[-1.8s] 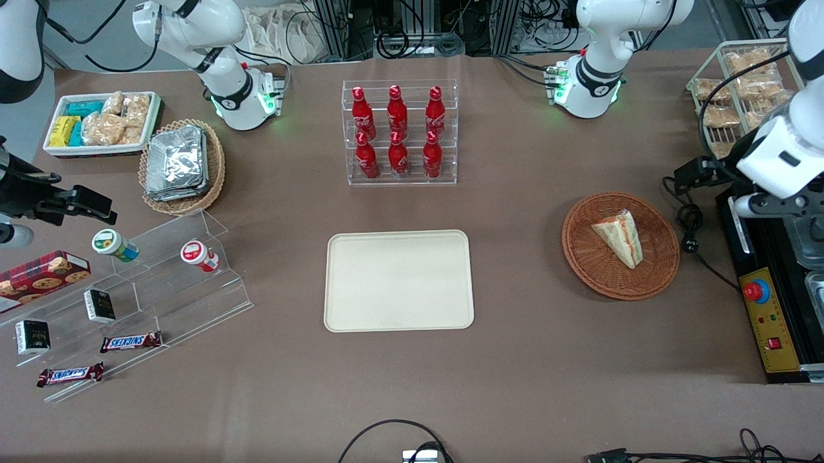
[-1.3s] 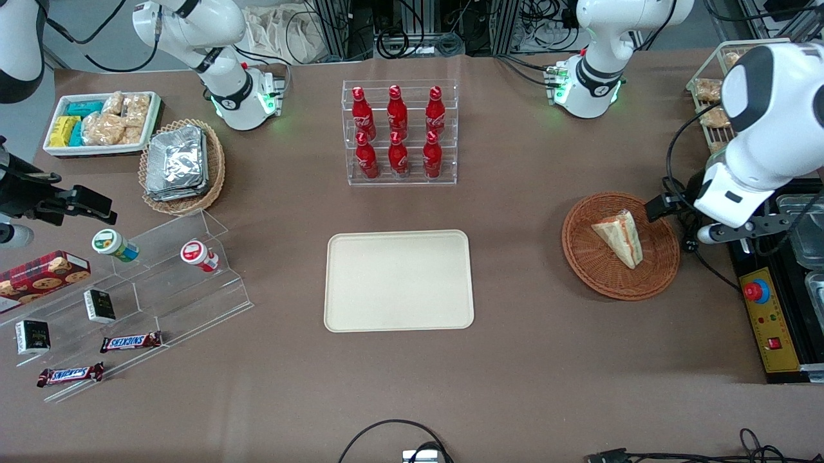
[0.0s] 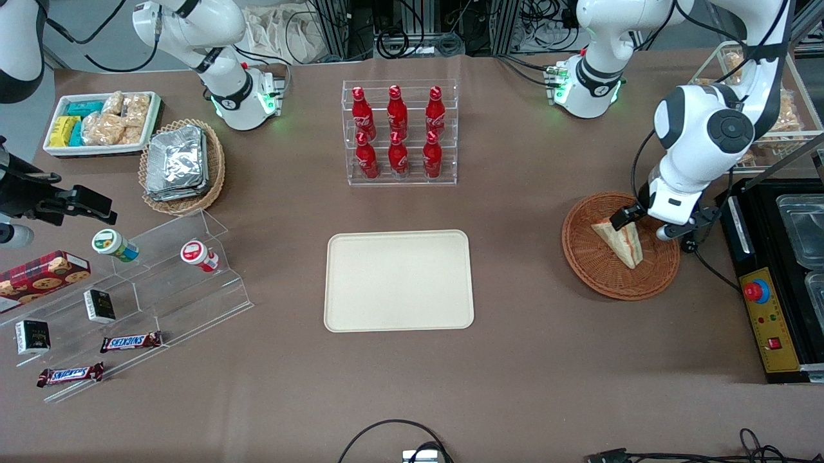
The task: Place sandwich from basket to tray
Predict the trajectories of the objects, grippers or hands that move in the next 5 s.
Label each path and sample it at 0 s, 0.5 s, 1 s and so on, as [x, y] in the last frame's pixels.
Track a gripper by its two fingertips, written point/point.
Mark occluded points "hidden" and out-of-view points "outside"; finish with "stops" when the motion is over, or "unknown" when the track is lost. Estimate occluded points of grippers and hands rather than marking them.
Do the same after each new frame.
triangular sandwich: [621, 237] [621, 237] [621, 237] [620, 239] [618, 240] [623, 238] [588, 239] [525, 239] [471, 240] [449, 249] [444, 261]
gripper: [617, 227]/[648, 214] [610, 231]/[640, 217] [604, 235]/[633, 221] [603, 235]/[625, 225] [610, 232]/[619, 228] [618, 225]/[629, 221] [581, 218]/[593, 216] [516, 216]/[529, 217] [459, 213]/[471, 214] [445, 225]/[457, 226] [442, 243]/[453, 244]

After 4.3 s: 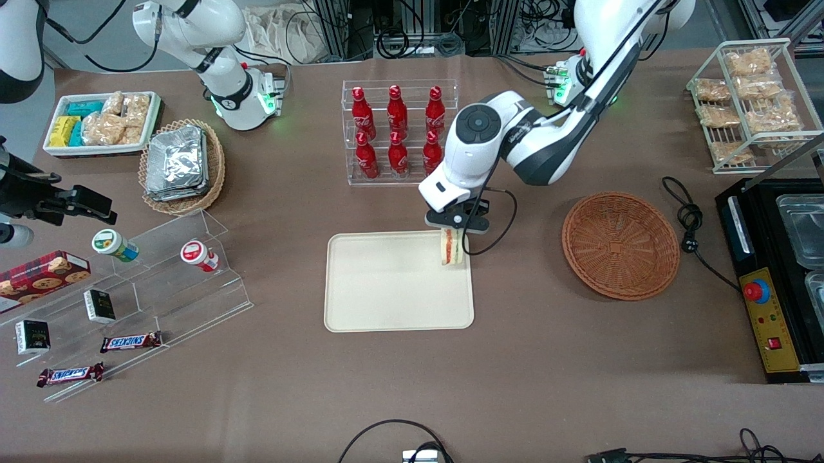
triangular sandwich: [452, 244] [445, 256] [443, 267] stops
gripper: [447, 219]/[459, 221] [441, 233]/[452, 235] [438, 249]/[449, 250] [432, 251]/[452, 253] [424, 259]/[458, 260] [437, 272]/[475, 266] [486, 288]/[526, 273] [528, 293]/[566, 271] [585, 278]/[629, 261] [662, 243]/[713, 234] [704, 200]/[761, 197]

